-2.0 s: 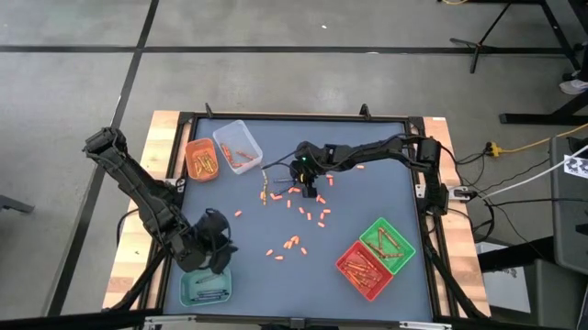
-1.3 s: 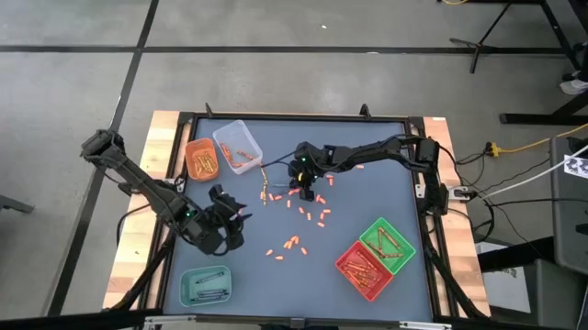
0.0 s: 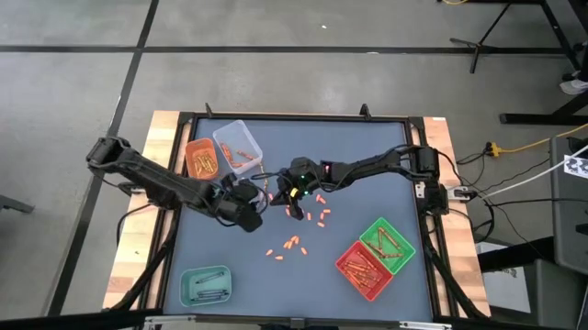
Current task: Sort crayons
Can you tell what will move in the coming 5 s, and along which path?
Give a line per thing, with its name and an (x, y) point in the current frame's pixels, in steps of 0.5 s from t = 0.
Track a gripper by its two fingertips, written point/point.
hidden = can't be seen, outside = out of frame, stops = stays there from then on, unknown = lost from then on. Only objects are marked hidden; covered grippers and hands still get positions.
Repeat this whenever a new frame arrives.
dark blue crayon: (263, 196) hidden hidden hidden hidden hidden hidden hidden hidden hidden (209, 274)
robot's left gripper: (255, 195)/(259, 202) (255, 200)/(259, 206) (257, 200)/(261, 205) (257, 201)/(260, 205) (258, 204)/(258, 205) (251, 232)/(251, 232) (215, 276)/(215, 277) (202, 280)/(203, 283) (215, 269)/(217, 274) (233, 250)/(235, 255) (248, 224)/(250, 229)
robot's right gripper: (271, 204)/(271, 204) (279, 198)/(279, 198) (290, 185)/(290, 185) (299, 179)/(299, 179) (300, 181)/(300, 181) (301, 187)/(301, 187) (286, 191)/(286, 190) (281, 195)/(281, 188) (282, 195)/(281, 188) (283, 195)/(283, 191) (281, 195)/(281, 193)

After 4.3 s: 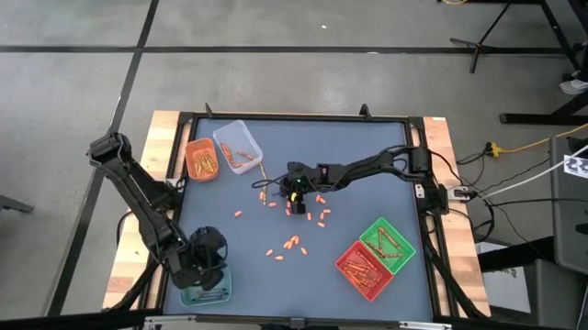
dark blue crayon: (281, 194) (281, 194) (280, 195) (273, 198) (266, 201) (260, 201) (259, 201) hidden hidden hidden hidden
robot's left gripper: (224, 261)/(226, 266) (245, 232)/(246, 237) (251, 216)/(253, 221) (254, 205)/(256, 209) (257, 205)/(259, 209) (258, 205)/(260, 209) (258, 205)/(260, 208) (259, 207)/(259, 207) (254, 225)/(254, 225) (222, 268)/(222, 268) (202, 281)/(203, 282)
robot's right gripper: (282, 196)/(282, 189) (282, 193)/(282, 192) (278, 198)/(278, 197) (273, 200)/(273, 198) (265, 204)/(265, 203) (263, 206)/(263, 205) (263, 206)/(262, 205) (263, 206)/(262, 205) (266, 209)/(264, 202) (271, 208)/(270, 200) (272, 208)/(270, 200)

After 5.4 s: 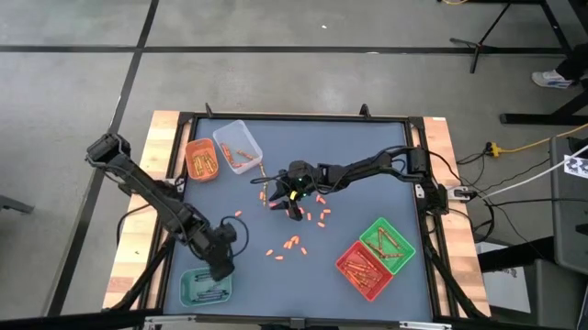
robot's left gripper: (222, 263)/(225, 268) (254, 207)/(258, 212) (260, 191)/(266, 195) (263, 186)/(268, 189) (264, 188)/(270, 192) (266, 190)/(267, 191) (267, 190)/(267, 191) (266, 191)/(267, 192) (271, 191)/(272, 191) (236, 167)/(236, 167) (213, 143)/(213, 143)
robot's right gripper: (272, 208)/(270, 200) (280, 204)/(279, 197) (297, 188)/(297, 180) (327, 181)/(327, 172) (359, 185)/(359, 176) (374, 191)/(375, 182) (376, 185)/(376, 177) (369, 191)/(369, 182) stops

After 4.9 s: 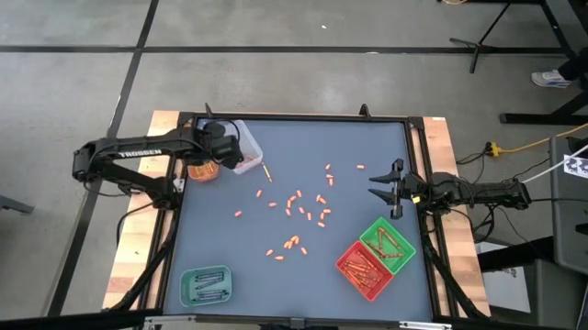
robot's left gripper: (217, 145)/(218, 145) (204, 142)/(205, 143) (215, 150)/(220, 151) (248, 153)/(253, 154) (264, 176)/(269, 175) (272, 181)/(277, 180) (267, 173)/(272, 170) (268, 174)/(272, 172) (267, 176)/(270, 175) (268, 178)/(269, 178) (278, 175)/(279, 175)

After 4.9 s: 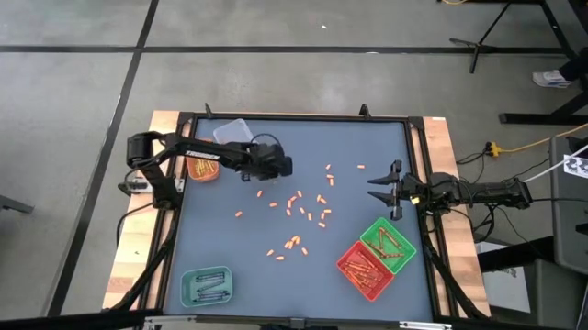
yellow crayon: (273, 174) (277, 156) hidden hidden (204, 164) (203, 166) hidden hidden hidden hidden hidden
robot's left gripper: (276, 177)/(277, 177) (283, 157)/(283, 157) (239, 151)/(239, 150) (206, 154)/(206, 154) (201, 153)/(205, 154) (202, 150)/(203, 151) (226, 158)/(226, 158) (242, 172)/(242, 172) (241, 174)/(241, 174) (240, 178)/(240, 178) (240, 165)/(240, 165)

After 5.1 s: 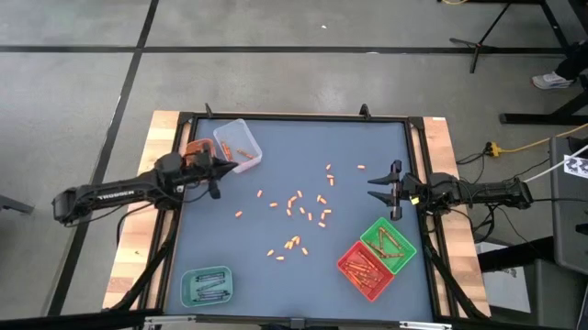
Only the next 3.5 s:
robot's left gripper: (239, 165)/(239, 165) (230, 171)/(230, 171) (227, 170)/(227, 170) (228, 171)/(228, 171) (234, 178)/(234, 178) stops

